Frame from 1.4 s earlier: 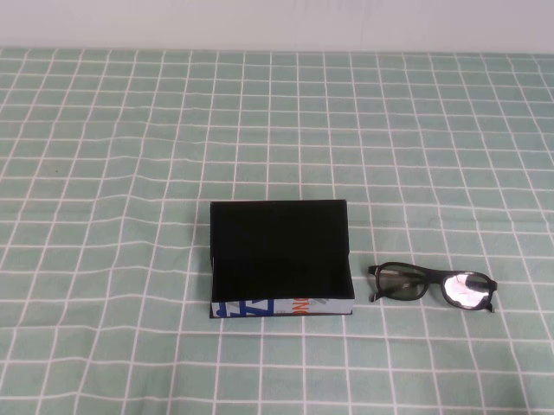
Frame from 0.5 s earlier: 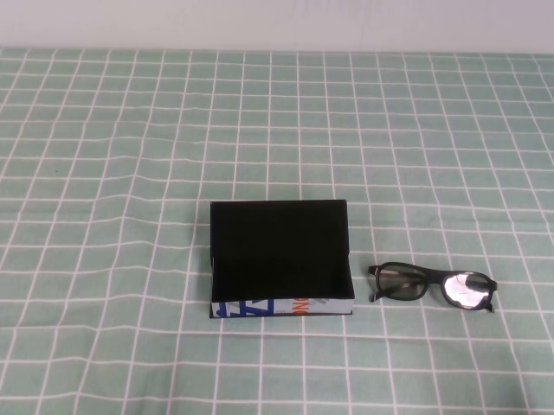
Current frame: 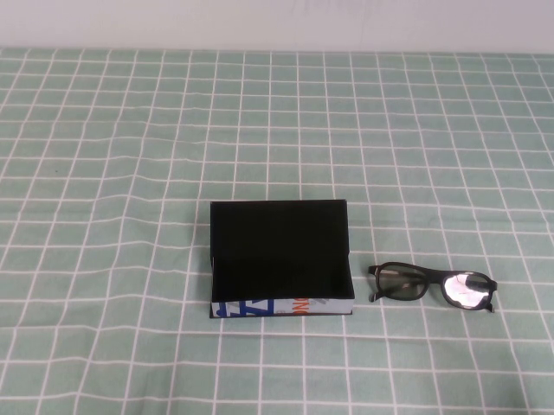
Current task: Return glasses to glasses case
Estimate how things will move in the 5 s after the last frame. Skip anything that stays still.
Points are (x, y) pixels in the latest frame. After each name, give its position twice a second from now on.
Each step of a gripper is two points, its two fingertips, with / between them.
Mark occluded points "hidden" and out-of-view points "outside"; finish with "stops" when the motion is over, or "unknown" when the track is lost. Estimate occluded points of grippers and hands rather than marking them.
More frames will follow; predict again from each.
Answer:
robot's left gripper: outside outside outside outside outside outside outside outside (3, 177)/(3, 177) (161, 216)/(161, 216) (163, 196)/(163, 196)
robot's right gripper: outside outside outside outside outside outside outside (501, 199)/(501, 199) (432, 249)/(433, 246) (416, 254)/(426, 234) (428, 277)/(433, 252)

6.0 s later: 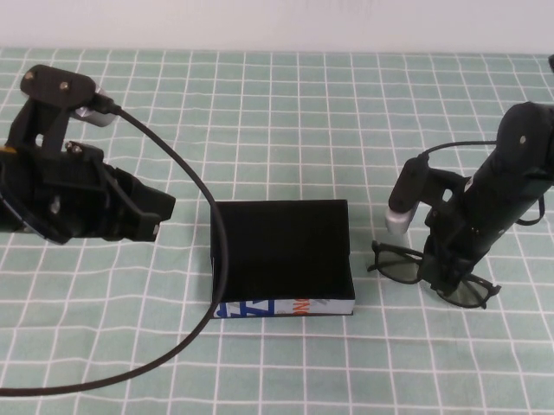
black glasses: (434, 276) (379, 259) (325, 242) (317, 276) (297, 284) (288, 281) (291, 285) (293, 287) (288, 278) (280, 273) (280, 273)
black glasses case with printed side: (281, 259) (281, 259) (281, 259) (281, 259) (282, 262) (284, 266) (283, 266) (283, 265) (280, 255) (272, 252) (272, 252)
robot's left gripper: (167, 207)/(167, 207) (166, 209)/(166, 209) (108, 141)/(108, 141) (100, 159)/(100, 159) (106, 177)/(106, 177) (104, 181)/(104, 181) (104, 181)/(104, 181) (104, 182)/(104, 182) (100, 194)/(100, 194) (100, 196)/(100, 196) (109, 206)/(109, 206)
robot's right gripper: (426, 275)/(426, 274) (398, 230)/(398, 228) (321, 240)/(322, 239) (298, 282)/(298, 280) (287, 278)/(288, 277) (276, 262)/(277, 260) (287, 270)/(288, 267) (280, 262)/(284, 243) (306, 253)/(307, 252) (342, 271)/(342, 271) (369, 238)/(369, 238)

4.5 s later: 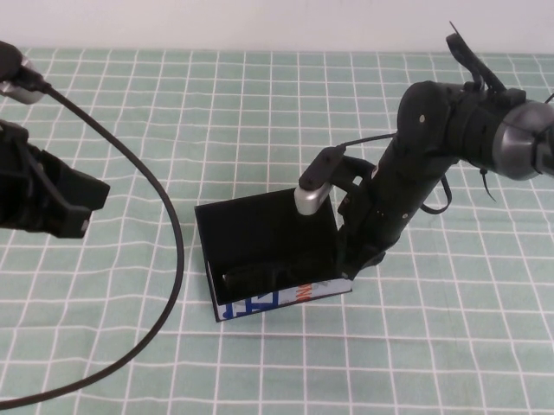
black glasses: (280, 273) (280, 273) (276, 274) (262, 279) (262, 281) (262, 282) (262, 292) (262, 295) (267, 299) stops
black glasses case with printed side: (272, 252) (272, 252) (269, 252) (258, 255) (259, 257) (259, 258) (262, 268) (263, 271) (267, 274) (269, 278) (267, 284)
robot's left gripper: (100, 196)/(100, 196) (109, 206)/(109, 206) (110, 206)/(110, 206) (110, 206)/(110, 206) (185, 335)/(185, 335) (224, 343)/(224, 343) (214, 329)/(214, 329) (228, 315)/(228, 315) (231, 337)/(231, 337) (240, 340)/(240, 340) (239, 336)/(239, 336)
robot's right gripper: (342, 271)/(342, 271) (369, 238)/(369, 238) (356, 264)/(356, 264) (346, 275)/(346, 275) (331, 184)/(331, 184) (313, 154)/(313, 154) (301, 193)/(301, 193) (304, 203)/(304, 203) (300, 206)/(300, 206) (290, 211)/(290, 211) (274, 232)/(274, 232)

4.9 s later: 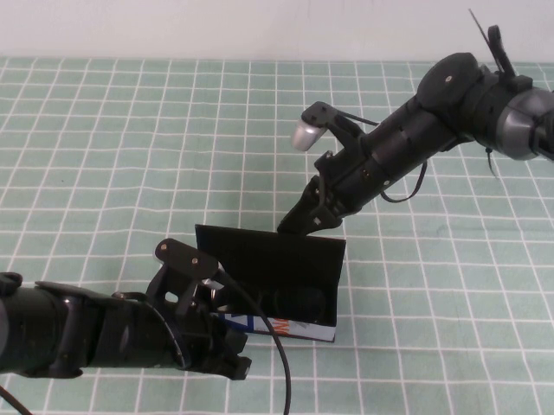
black glasses case with printed side: (268, 282) (262, 292) stops
robot's left gripper: (239, 336)/(239, 336) (240, 336)/(240, 336) (245, 337)/(245, 337) (262, 277)/(262, 277) (189, 110)/(190, 110) (166, 171)/(166, 171) (135, 282)/(135, 282) (60, 240)/(60, 241) (34, 199)/(34, 199) outside outside
robot's right gripper: (284, 226)/(284, 226) (245, 282)/(245, 282) (260, 301)/(260, 301) (290, 145)/(290, 145) outside outside outside outside stops

